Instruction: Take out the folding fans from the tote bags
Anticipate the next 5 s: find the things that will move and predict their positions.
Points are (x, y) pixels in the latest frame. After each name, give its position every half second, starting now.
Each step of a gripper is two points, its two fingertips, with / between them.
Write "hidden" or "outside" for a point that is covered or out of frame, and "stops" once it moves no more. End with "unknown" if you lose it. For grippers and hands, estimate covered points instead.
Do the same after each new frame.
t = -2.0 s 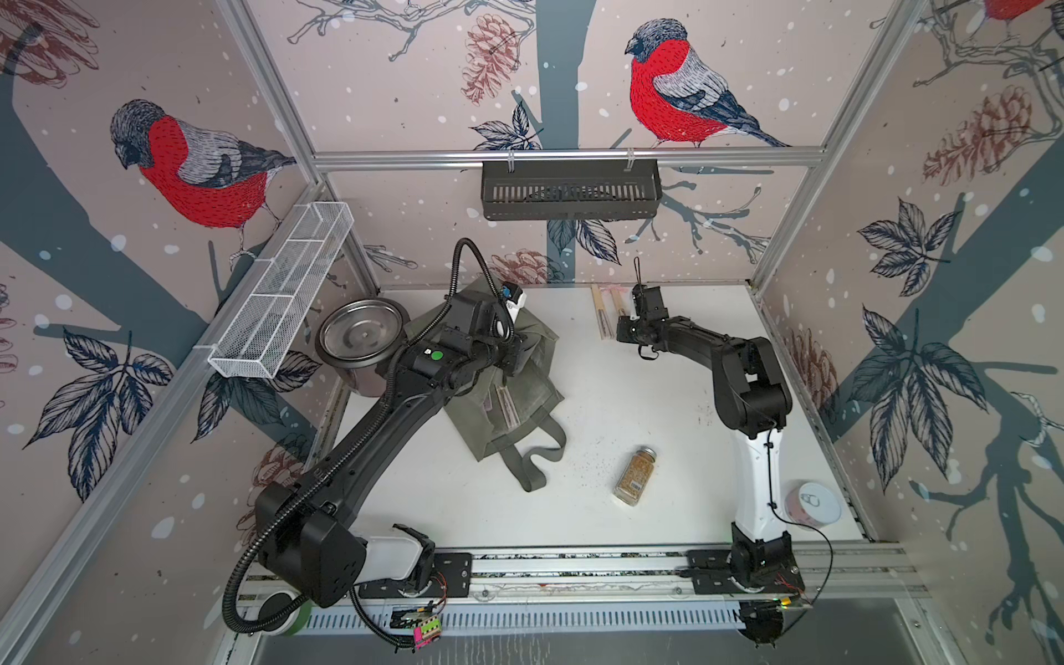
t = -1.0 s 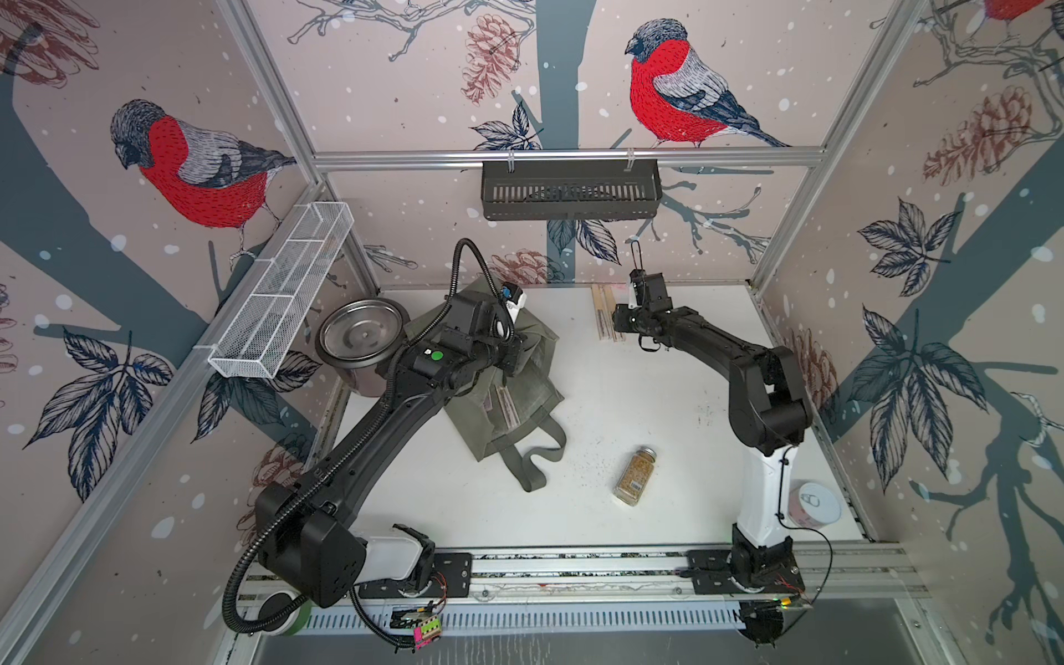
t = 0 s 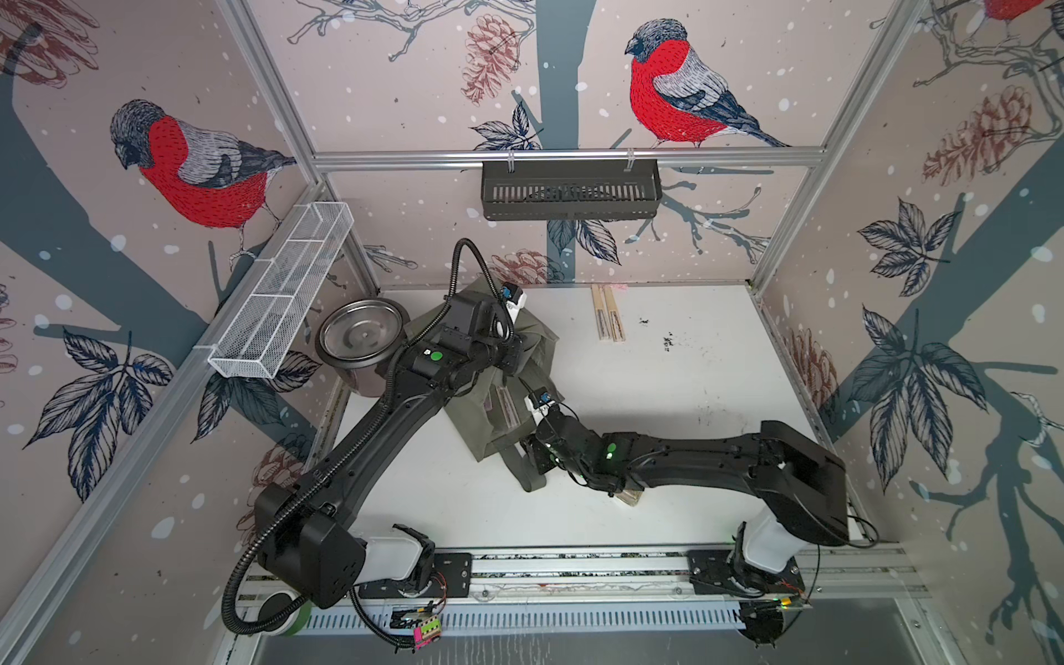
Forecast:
robot's right gripper: (520, 441)/(537, 432) (504, 428)/(524, 421) (502, 427)/(523, 421) (501, 422)/(517, 417) (503, 423)/(513, 420) (505, 428)/(515, 424) (516, 428)/(527, 424) (524, 426)/(542, 422) (517, 425)/(529, 424) (512, 430)/(521, 431) (502, 435)/(512, 437)

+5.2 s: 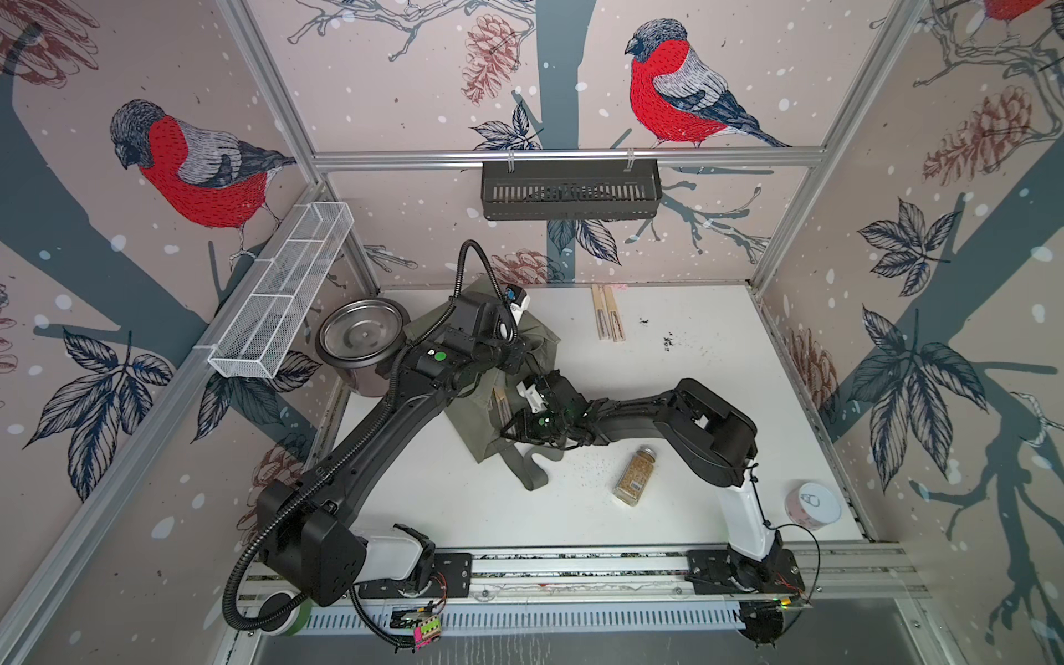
pale bamboo folding fan: (502, 406) (504, 411) (505, 411) (503, 411) (501, 416) (512, 419) (514, 419) (510, 414) (524, 409) (566, 378) (608, 348)
robot's right gripper: (500, 435)/(509, 436) (511, 435)/(516, 436) (510, 436)/(517, 437) (502, 433)/(508, 434) (502, 431)/(506, 432) (524, 439)/(526, 439) (523, 443)/(526, 443) (515, 445)/(519, 445) (529, 435)/(531, 435) (577, 460)/(580, 459) (634, 402)/(637, 402)

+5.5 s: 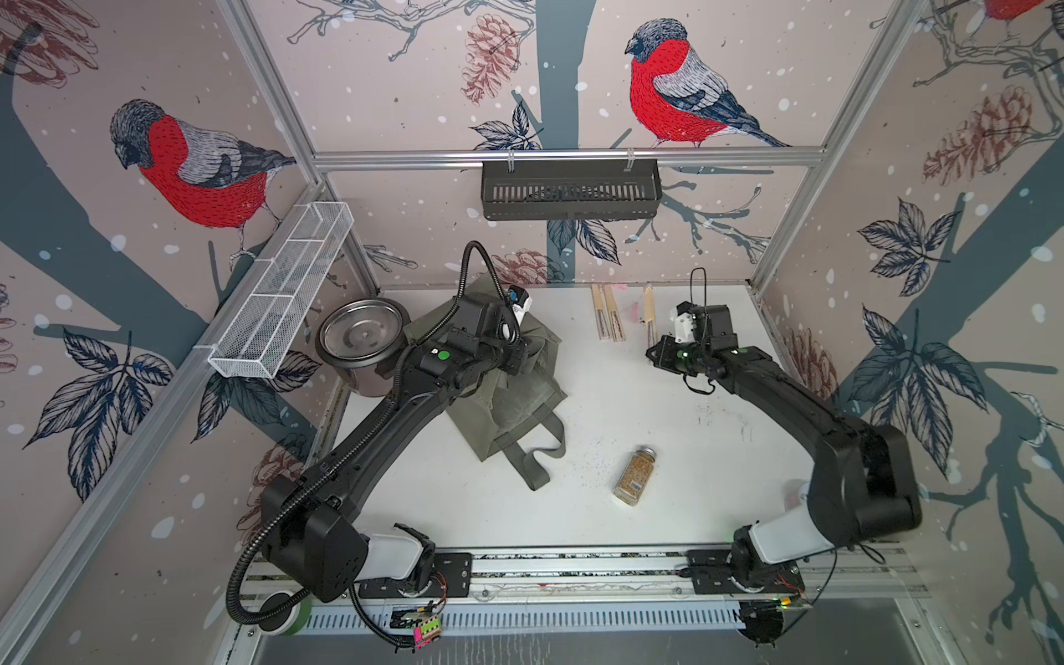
pale bamboo folding fan: (650, 318) (638, 294) (628, 308) stops
robot's right gripper: (647, 353)/(650, 354) (636, 319)/(639, 320) (628, 331)/(631, 331) (621, 329)/(626, 331) (626, 325)/(640, 329) (609, 358)/(624, 360) (560, 426)/(573, 421) (511, 435)/(521, 434) (494, 422)/(506, 424) (491, 408)/(501, 412) (481, 398)/(489, 404)

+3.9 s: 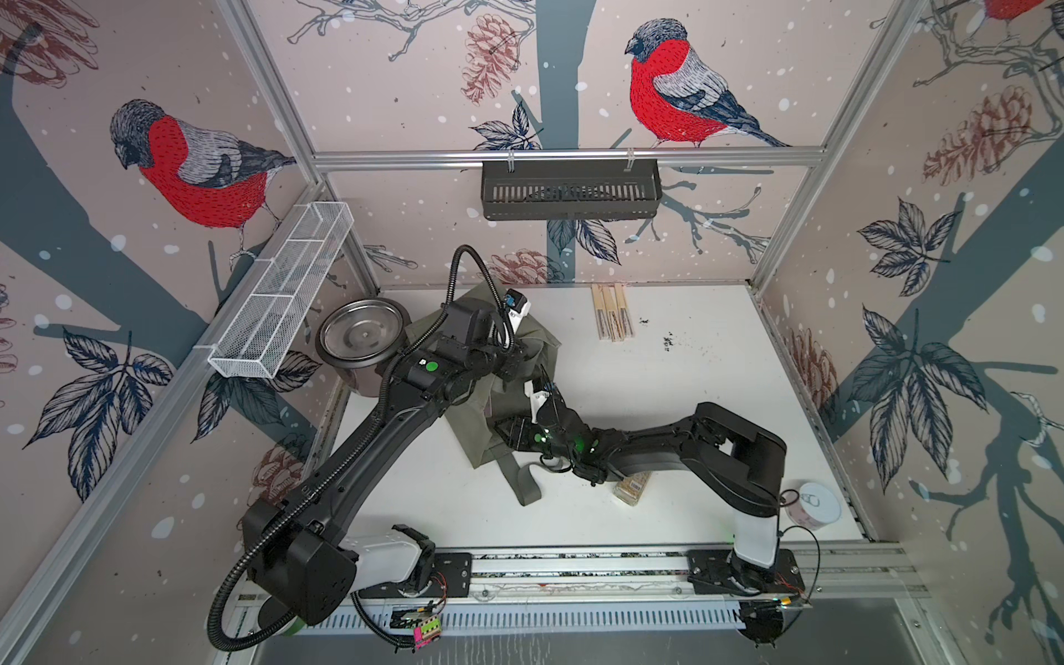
robot's right gripper: (495, 425)/(506, 427) (492, 411)/(502, 415) (483, 399)/(493, 405) (471, 398)/(477, 403) (477, 402)/(479, 404) (493, 423)/(496, 425) (505, 434)/(511, 436) (495, 405)/(507, 408) (487, 400)/(494, 403) (491, 403)/(493, 404) (509, 416)/(511, 417)

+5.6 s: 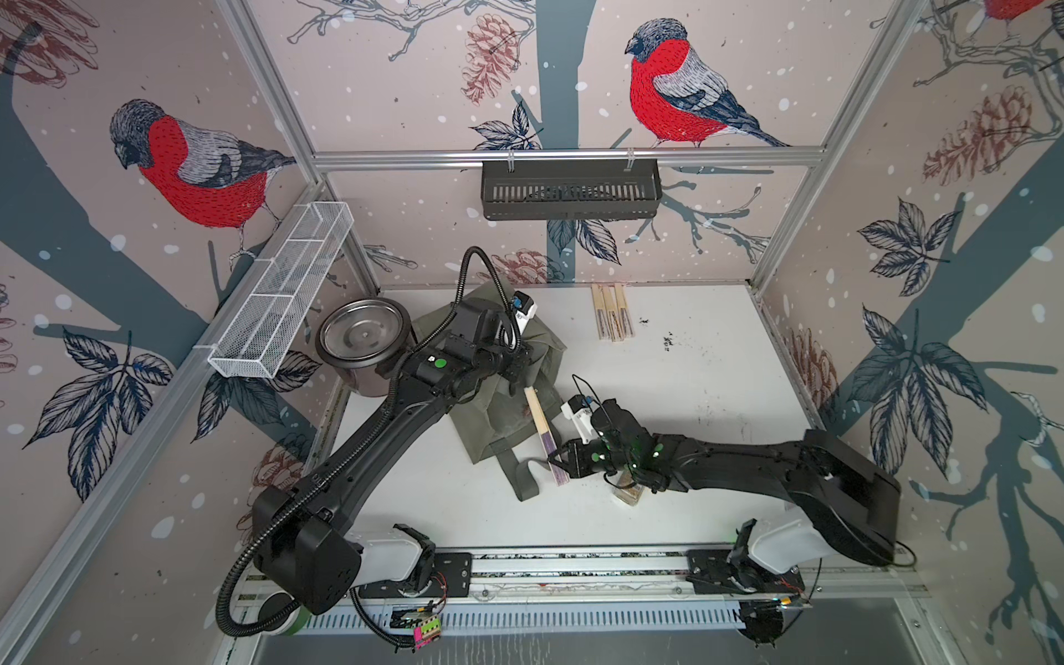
purple bamboo folding fan: (545, 434) (592, 406) (643, 359) (657, 334) (655, 312) (647, 309) (635, 308) stops
robot's right gripper: (549, 459)/(552, 459) (594, 431)/(597, 430) (639, 383)/(642, 384) (650, 352)/(653, 353) (652, 327)/(655, 328) (643, 320)/(645, 321) (631, 317)/(635, 319) (627, 315)/(637, 318) (636, 310)/(649, 314) (598, 374)/(611, 376) (545, 440)/(555, 437)

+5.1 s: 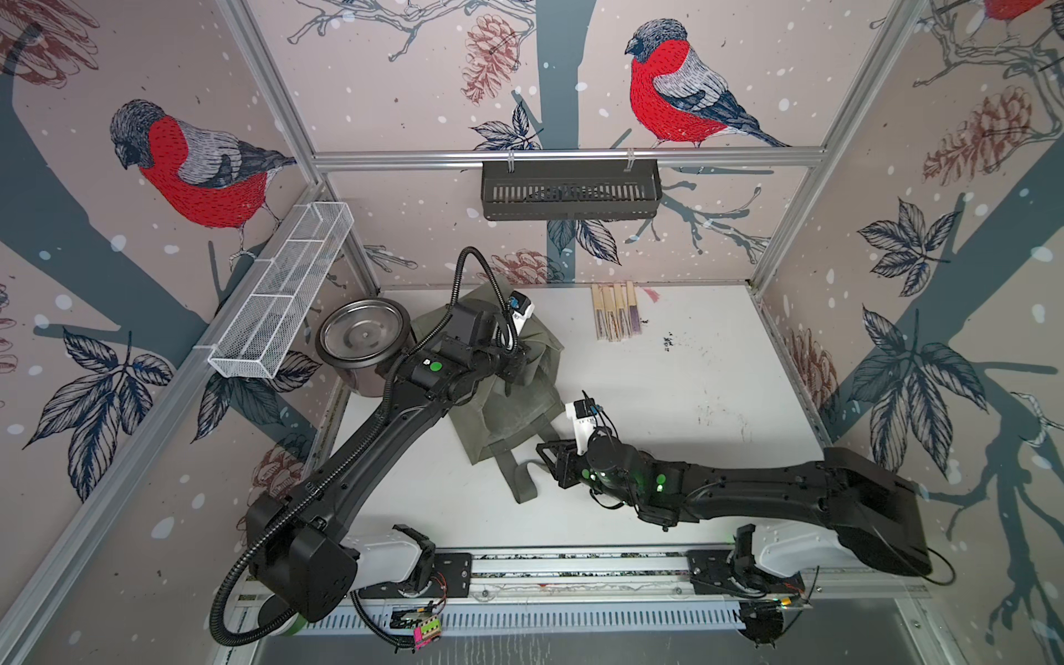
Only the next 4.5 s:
robot's right gripper: (538, 447)/(548, 444) (508, 437)/(517, 438) (485, 419)/(496, 423) (476, 402)/(485, 410) (474, 391)/(481, 400) (472, 386)/(477, 395) (472, 386)/(476, 393) (469, 380)/(471, 386) (469, 386)/(470, 388) (483, 398)/(484, 400)

